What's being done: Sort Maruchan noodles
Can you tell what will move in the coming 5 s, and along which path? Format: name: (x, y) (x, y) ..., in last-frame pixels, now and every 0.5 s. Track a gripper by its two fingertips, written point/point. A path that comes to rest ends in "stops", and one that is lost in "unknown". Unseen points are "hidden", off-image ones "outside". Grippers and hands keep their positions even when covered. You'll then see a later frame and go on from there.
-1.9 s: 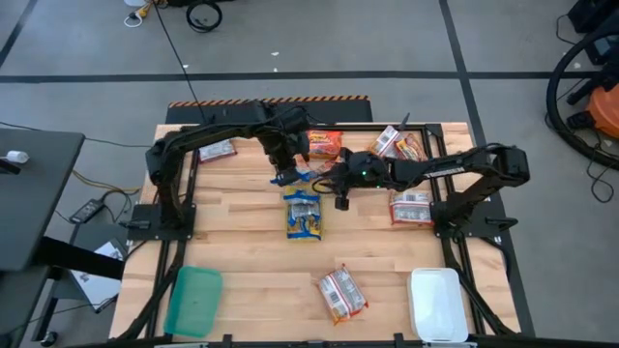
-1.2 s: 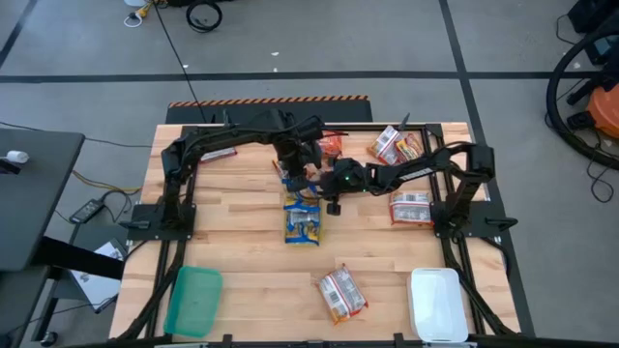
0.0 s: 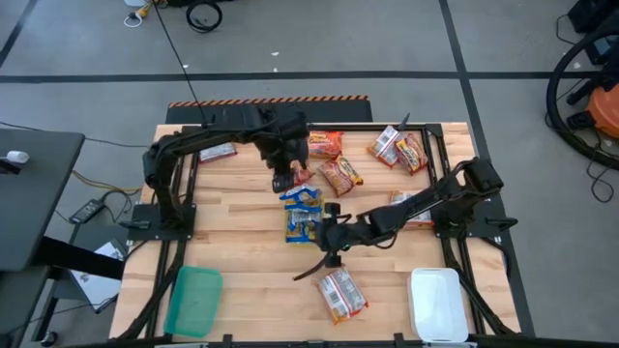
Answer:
blue snack bag: (301, 196) (302, 196) (298, 185) (294, 176) (295, 175) (297, 178) (301, 185) stops
blue snack bag: (304, 220) (304, 219) (302, 208) (301, 198) (301, 197) (301, 199) (303, 203) stops
red and yellow snack bag: (294, 170) (294, 170) (292, 167) (289, 160) stops
robot's left gripper: (289, 175)/(291, 183) (277, 177)/(278, 185) (271, 197)/(272, 205) (276, 207)/(277, 215) (264, 154)/(267, 162) (286, 151)/(288, 159) (297, 173)/(298, 180) (292, 155)/(294, 164) (288, 188)/(289, 195) (272, 213)/(272, 221) (276, 195)/(279, 202)
robot's right gripper: (312, 239)/(312, 231) (314, 237)/(314, 230) (313, 216)/(313, 216) (313, 195)/(314, 194) (312, 198)/(312, 197) (312, 202)/(312, 201) (311, 202)/(311, 201) (319, 205)/(320, 203) (309, 207)/(309, 198) (307, 213)/(305, 204) (311, 197)/(310, 189)

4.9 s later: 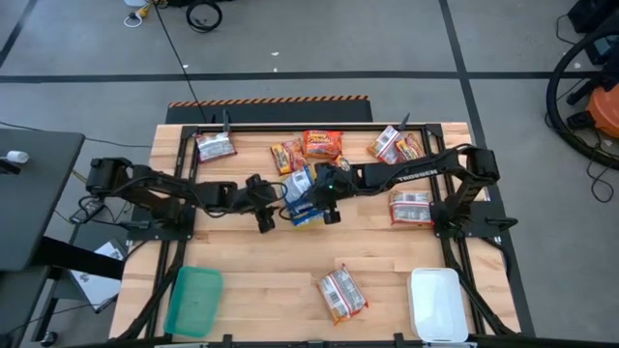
blue snack bag: (298, 184) (298, 184) (299, 191) (300, 206) (299, 205) (299, 204) (298, 201) (299, 199) (302, 201) stops
blue snack bag: (305, 204) (306, 205) (306, 209) (305, 223) stops
robot's left gripper: (278, 198)/(280, 205) (271, 193)/(273, 201) (273, 211)/(273, 220) (267, 213)/(269, 222) (273, 220)/(275, 229) (273, 217)/(275, 225) (273, 218)/(275, 226) (274, 219)/(276, 227) (274, 218)/(276, 226) (268, 222)/(270, 231) (267, 232)/(269, 240)
robot's right gripper: (311, 200)/(310, 191) (313, 175)/(314, 166) (303, 184)/(303, 176) (311, 209)/(309, 201) (311, 222)/(309, 214) (312, 226)/(311, 216) (313, 220)/(312, 207) (311, 209)/(311, 208) (313, 212)/(313, 211) (320, 192)/(320, 181) (340, 225)/(341, 216)

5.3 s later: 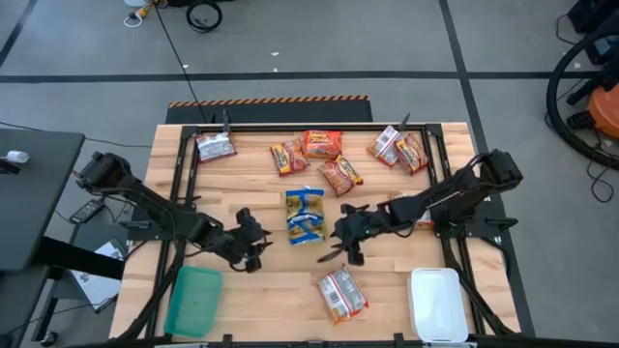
red and yellow snack bag: (340, 175) (340, 175) (340, 174) hidden (404, 229) (430, 270) (453, 318) (446, 334) (443, 333) stops
robot's left gripper: (272, 234)/(274, 243) (279, 249)/(279, 259) (276, 245)/(277, 255) (276, 247)/(276, 256) (278, 254)/(277, 264) (281, 247)/(281, 258) (281, 250)/(281, 261) (275, 265)/(273, 276) (273, 268)/(271, 279) (284, 248)/(282, 259) (260, 214)/(259, 224)
robot's right gripper: (331, 246)/(330, 236) (350, 191)/(351, 181) (347, 193)/(347, 178) (352, 183)/(352, 182) (386, 210)/(386, 209) (438, 272)/(438, 271) (452, 324)/(452, 323) (441, 339)/(441, 337) (430, 302)/(430, 292) (389, 185)/(393, 172) (404, 166)/(417, 157)

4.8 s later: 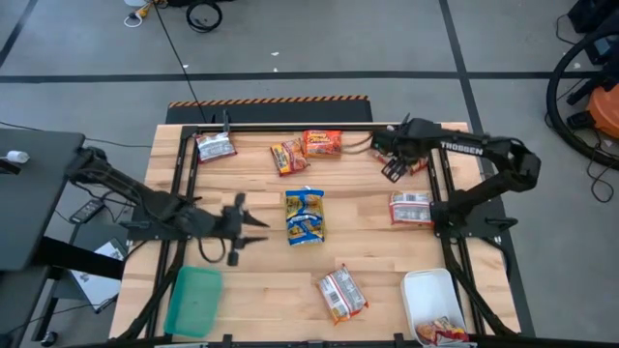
red and yellow snack bag: (411, 154) (411, 154) (407, 154) (394, 160) (387, 166) (386, 174) (383, 188) (380, 202) (424, 247) (436, 307) (435, 308)
robot's left gripper: (270, 225)/(269, 236) (258, 219)/(257, 228) (263, 201)/(262, 209) (260, 205)/(256, 213) (246, 219)/(240, 230) (226, 243)/(214, 254) (261, 231)/(255, 244) (270, 202)/(270, 213) (264, 205)/(266, 215) (263, 205)/(266, 215) (263, 192)/(267, 201)
robot's right gripper: (402, 166)/(413, 155) (404, 174)/(417, 169) (406, 169)/(412, 167) (379, 164)/(381, 162) (363, 179)/(370, 170) (374, 181)/(382, 174) (377, 175)/(379, 173) (388, 194)/(388, 194) (435, 241)/(435, 241) (448, 295)/(448, 295) (442, 315)/(442, 315)

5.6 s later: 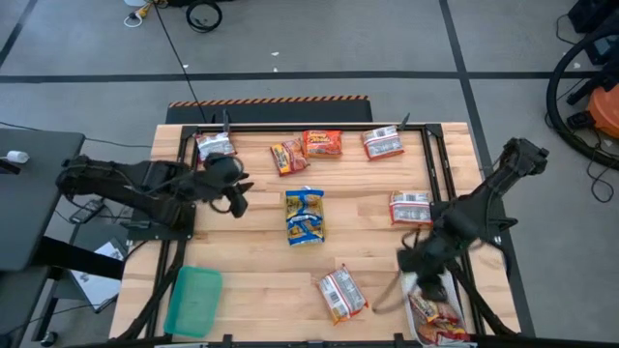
red and yellow snack bag: (289, 158) (289, 158) hidden hidden (289, 158) (291, 159) (292, 160) (293, 162) (289, 161) (291, 156) (317, 170)
robot's left gripper: (250, 175)/(255, 183) (247, 159)/(252, 167) (229, 167)/(232, 175) (229, 166)/(232, 174) (229, 166)/(232, 174) (229, 166)/(233, 174) (231, 171)/(233, 179) (231, 171)/(234, 180) (231, 177)/(233, 186) (234, 159)/(236, 169) (234, 156)/(236, 166)
robot's right gripper: (420, 295)/(420, 287) (330, 182)/(334, 175) (296, 168)/(298, 159) (287, 178)/(290, 169) (288, 166)/(294, 160) (296, 168)/(301, 166) (296, 168)/(303, 165) (303, 170)/(310, 168) (301, 169)/(305, 168) (295, 152)/(295, 152) (345, 163)/(345, 163)

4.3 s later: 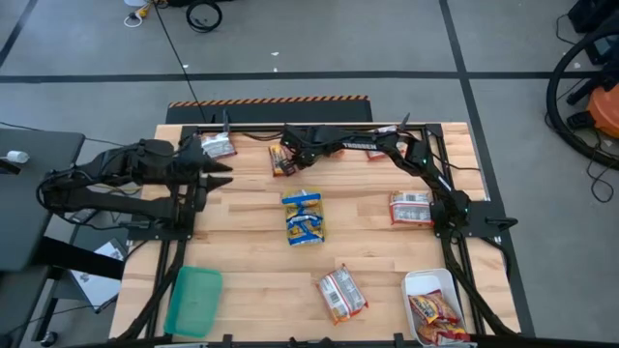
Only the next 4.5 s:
red and yellow snack bag: (284, 159) (301, 151) (340, 198) (379, 246) (419, 293) (432, 303) (424, 302) (413, 301) (423, 301) (432, 301)
robot's left gripper: (234, 169)/(235, 178) (234, 157)/(236, 166) (239, 153)/(241, 163) (239, 153)/(241, 163) (239, 154)/(241, 164) (238, 155)/(241, 165) (241, 160)/(242, 170) (242, 166)/(242, 176) stops
robot's right gripper: (299, 164)/(299, 164) (306, 137)/(306, 137) (398, 229)/(398, 229) (424, 300)/(425, 300) (435, 289)/(435, 289) (455, 299)/(455, 299) (439, 305)/(439, 305) (440, 304)/(440, 304) (452, 300)/(452, 300) (475, 305)/(479, 304)

